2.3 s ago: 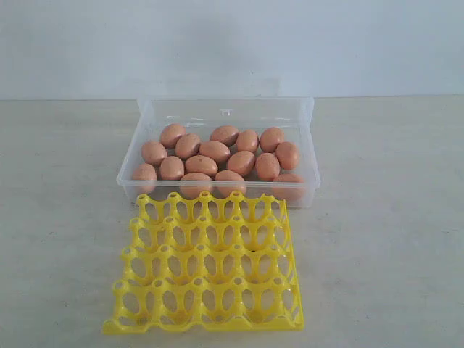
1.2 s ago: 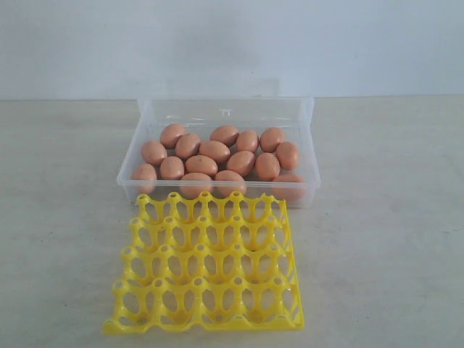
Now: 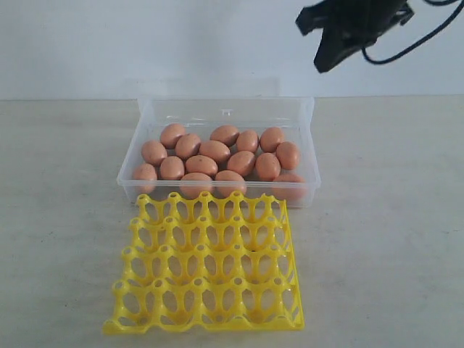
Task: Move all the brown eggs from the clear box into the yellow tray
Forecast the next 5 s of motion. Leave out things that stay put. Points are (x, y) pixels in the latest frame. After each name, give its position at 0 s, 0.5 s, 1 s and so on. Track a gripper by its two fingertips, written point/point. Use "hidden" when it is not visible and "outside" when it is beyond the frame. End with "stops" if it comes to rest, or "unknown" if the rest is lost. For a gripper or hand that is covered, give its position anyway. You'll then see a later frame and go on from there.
brown egg: (268, 167) (268, 167) (268, 167) (268, 167) (268, 167) (268, 167) (268, 167) (268, 167) (269, 169) (262, 141) (257, 125)
robot's right gripper: (319, 62)/(319, 62) (286, 122)/(293, 119) (235, 102)/(282, 100) (241, 106)/(247, 107) (266, 141)/(272, 140) (246, 147)/(273, 142) (260, 159)/(289, 151) (250, 157)/(281, 153) (252, 175)/(282, 173) (253, 168)/(279, 166) (193, 125)/(220, 114)

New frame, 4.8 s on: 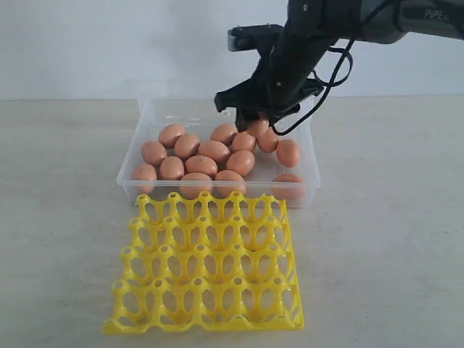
brown egg: (257, 125) hidden hidden hidden hidden hidden hidden (154, 208) stops
brown egg: (268, 140) hidden (277, 141) (277, 141) (277, 141) (277, 141) (277, 141) (277, 141) (277, 141) (277, 141) hidden
robot's right gripper: (238, 128)/(265, 123) (146, 155)/(175, 142) (128, 187)/(156, 172) (126, 212)/(152, 192) (131, 217)/(154, 193) (130, 218)/(155, 192) (114, 179)/(141, 150) (194, 117)/(194, 117) (305, 132)/(305, 132) (282, 159)/(282, 147) (260, 165)/(253, 133)

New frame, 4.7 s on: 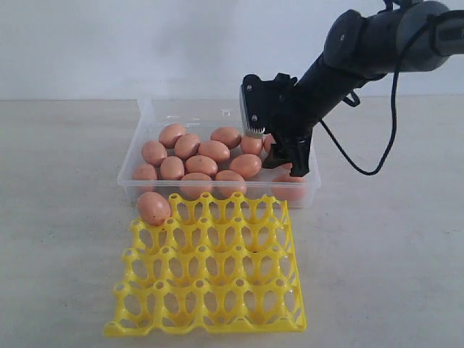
brown egg: (246, 166) (242, 165) (236, 162) (226, 147) (216, 132) (233, 141) (241, 66) (176, 39) (164, 104) (169, 187) (182, 191)
robot's right gripper: (267, 166)/(261, 132) (259, 173)/(250, 142) (249, 176)/(242, 152) (243, 169)/(246, 147) (223, 144)/(242, 129) (219, 152)/(239, 136) (247, 79)/(277, 57) (125, 57)/(157, 55) (187, 153)/(201, 151) (165, 199)/(185, 188) (177, 204)/(198, 193)

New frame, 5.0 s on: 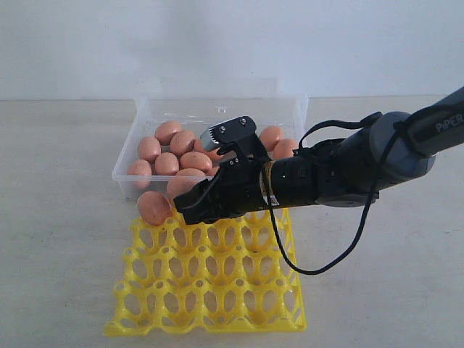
brown egg: (182, 191) (182, 192) (186, 205) stops
brown egg: (223, 181) (223, 181) hidden hidden (223, 181) (223, 181) (223, 181) (223, 181) (225, 180) (227, 178) (237, 168)
robot's right gripper: (177, 204)/(198, 193) (177, 205)/(199, 193) (172, 206)/(197, 191) (169, 59)/(197, 47) (303, 43)/(303, 43) (262, 112)/(263, 111) (236, 160)/(259, 150) (221, 149)/(242, 138) (214, 169)/(234, 157) (213, 181)/(232, 170) (213, 164)/(236, 157)

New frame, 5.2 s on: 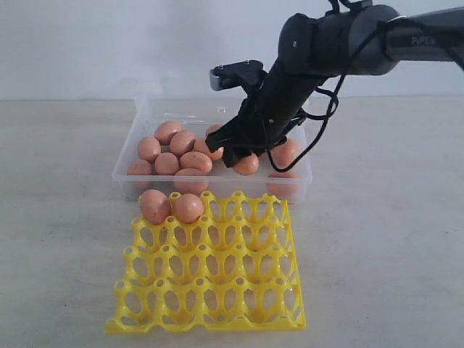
brown egg: (244, 161) hidden (220, 125) (224, 157) (223, 177) (221, 190) (219, 202) (219, 207) stops
robot's right gripper: (226, 161)/(250, 153) (270, 187)/(301, 176) (203, 129)/(235, 124) (200, 177)/(219, 174) (202, 181)/(224, 174) (206, 196)/(228, 187) (202, 195)/(224, 187) (200, 192)/(223, 184) (207, 83)/(229, 82) (267, 92)/(267, 92) (296, 112)/(297, 112)

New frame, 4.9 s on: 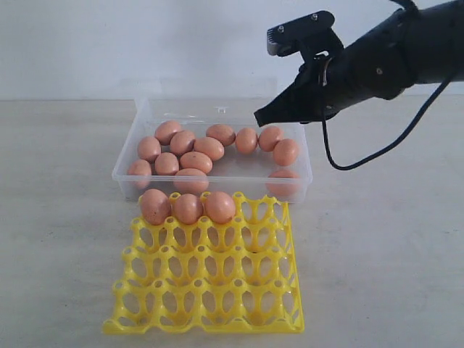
brown egg: (270, 138) (270, 138) (270, 138) (270, 138) (270, 138) (270, 139) (269, 139) (269, 140) (268, 140) hidden (219, 149)
robot's right gripper: (292, 110)/(292, 110) (310, 165)/(310, 165) (254, 119)/(254, 119) (256, 122)/(266, 118) (253, 125)/(274, 123) (256, 126)/(277, 123) (259, 135)/(279, 132) (251, 137)/(281, 133) (254, 140)/(278, 137) (245, 120)/(271, 115) (218, 148)/(249, 142)

